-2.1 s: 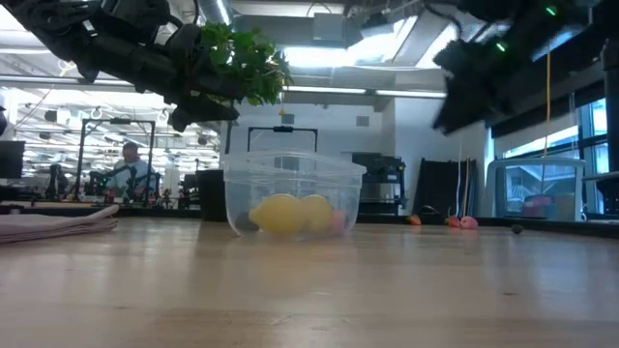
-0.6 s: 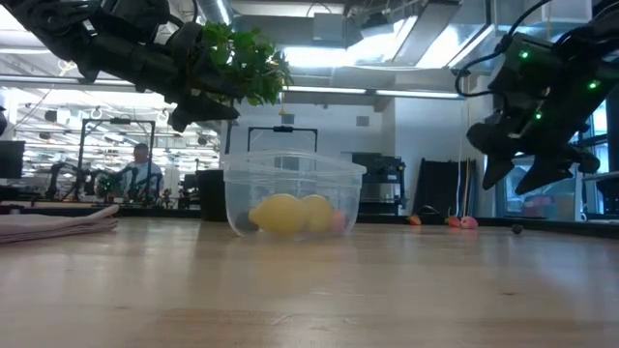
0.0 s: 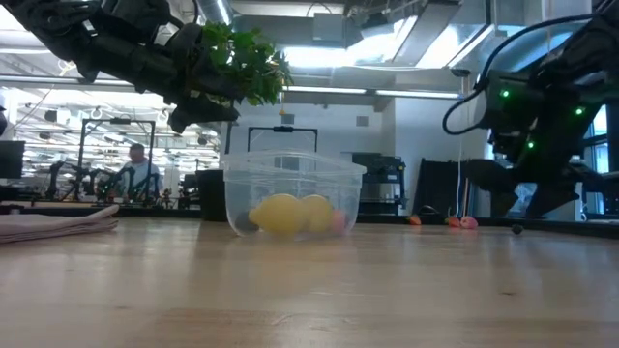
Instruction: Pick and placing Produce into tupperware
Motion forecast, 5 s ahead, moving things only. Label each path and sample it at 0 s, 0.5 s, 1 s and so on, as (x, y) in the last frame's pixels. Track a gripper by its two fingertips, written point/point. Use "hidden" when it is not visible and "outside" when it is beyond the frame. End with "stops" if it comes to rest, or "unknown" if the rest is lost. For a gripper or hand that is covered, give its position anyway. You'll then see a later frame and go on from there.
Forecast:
small dark berry: (517, 229) (517, 229) (512, 229) (507, 229) (504, 229) (503, 229) (503, 229) (501, 229) (456, 180) (359, 128) hidden
robot's left gripper: (238, 118)/(244, 99) (237, 120)/(243, 102) (237, 121)/(242, 103) (236, 122)/(242, 103) (236, 121)/(242, 102) (236, 121)/(242, 102) (236, 121)/(242, 102) (236, 121)/(242, 102) (236, 122)/(242, 102) (235, 125)/(241, 106) (226, 139)/(233, 122)
robot's right gripper: (494, 221)/(526, 221) (493, 238)/(526, 237) (498, 241)/(530, 240) (501, 241)/(521, 240) (501, 240)/(519, 239) (498, 238)/(517, 237) (495, 236)/(513, 235) (501, 236)/(506, 235) (456, 215)/(460, 215) (341, 95)/(343, 98) (309, 152)/(312, 153)

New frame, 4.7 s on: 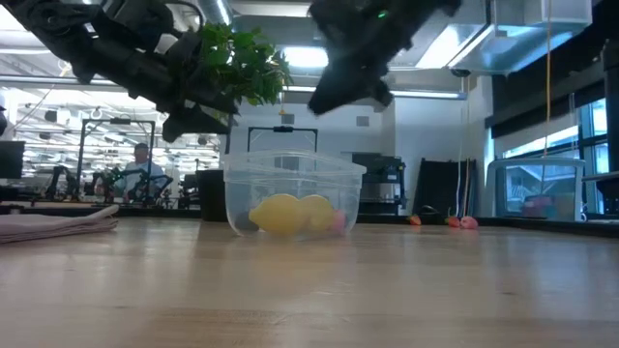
robot's left gripper: (231, 131)/(237, 113) (226, 139)/(233, 122) (226, 139)/(233, 122) (225, 140)/(233, 123) (225, 140)/(233, 123) (223, 143)/(231, 125) (223, 143)/(232, 126) (222, 144)/(231, 127) stops
robot's right gripper: (313, 109)/(316, 112) (310, 171)/(312, 172) (309, 176)/(317, 178) (368, 117)/(374, 129) (551, 94)/(535, 106) outside outside outside outside outside outside

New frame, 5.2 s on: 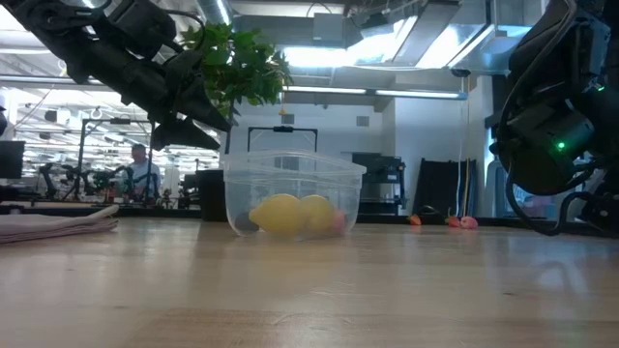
small dark berry: hidden hidden hidden (424, 133) (387, 169) (340, 213) hidden hidden hidden hidden hidden
robot's left gripper: (220, 148)/(229, 132) (219, 148)/(228, 133) (214, 155)/(223, 139) stops
robot's right gripper: outside outside outside (496, 177)/(495, 178) (324, 142)/(326, 145) (321, 177)/(325, 180) (322, 160)/(331, 169) (455, 84)/(445, 102) outside outside outside

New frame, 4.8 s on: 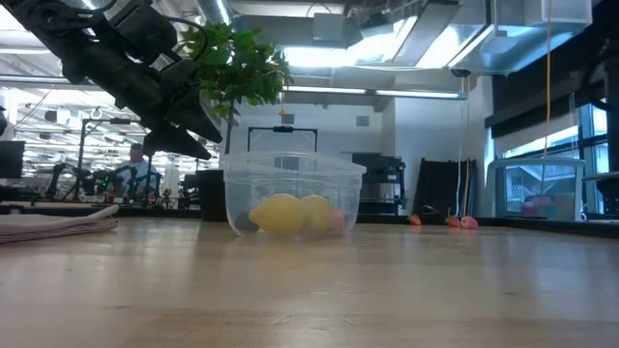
robot's left gripper: (211, 158)/(220, 143) (211, 158)/(220, 143) (211, 158)/(220, 143) (210, 158)/(220, 145) (210, 158)/(220, 145) (209, 158)/(220, 147) (208, 159)/(219, 149) (207, 160)/(218, 149) (201, 166)/(212, 156) stops
robot's right gripper: outside outside outside (458, 122)/(458, 136) (315, 72)/(319, 81) (298, 155)/(302, 162) (282, 195)/(288, 201) (283, 160)/(289, 169) (359, 123)/(363, 124) (395, 123)/(397, 121) (440, 182)/(442, 174)

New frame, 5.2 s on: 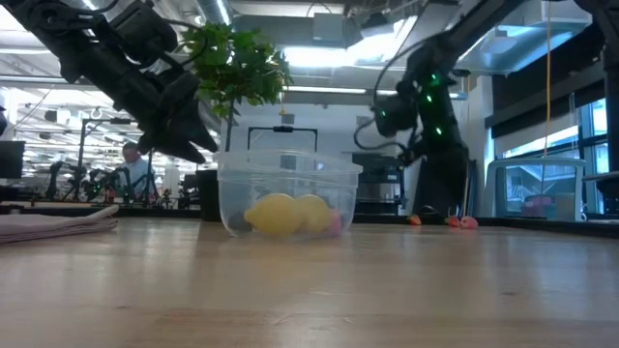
pink round fruit: (469, 222) (469, 222) (469, 222) (468, 222) (464, 223) (467, 223) (440, 219) (369, 189) (298, 158) hidden hidden
robot's left gripper: (205, 162)/(216, 152) (213, 152)/(225, 141) stops
robot's right gripper: (458, 205)/(461, 195) (465, 228)/(469, 215) (452, 221)/(471, 214) (450, 227)/(472, 222) (453, 228)/(469, 224) (461, 228)/(470, 225) (435, 223)/(440, 224) (324, 129)/(327, 134) (277, 138)/(280, 142) (279, 194)/(283, 197) (275, 181)/(284, 195)

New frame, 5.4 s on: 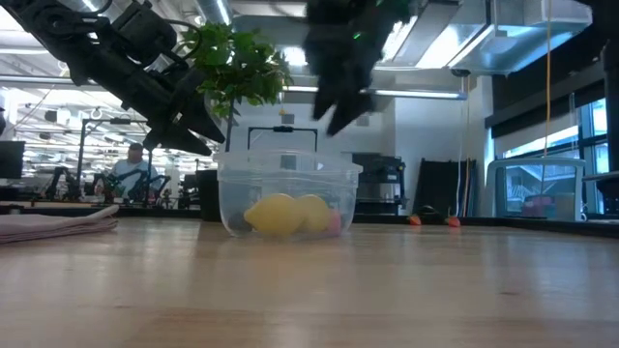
robot's right gripper: (313, 122)/(326, 139) (399, 119)/(424, 119) (436, 162)/(463, 160) (433, 190)/(460, 191) (440, 212)/(468, 211) (438, 227)/(466, 226) (437, 228)/(464, 225) (435, 228)/(462, 228) (434, 229)/(462, 229) (435, 230)/(461, 230) (443, 230)/(454, 230)

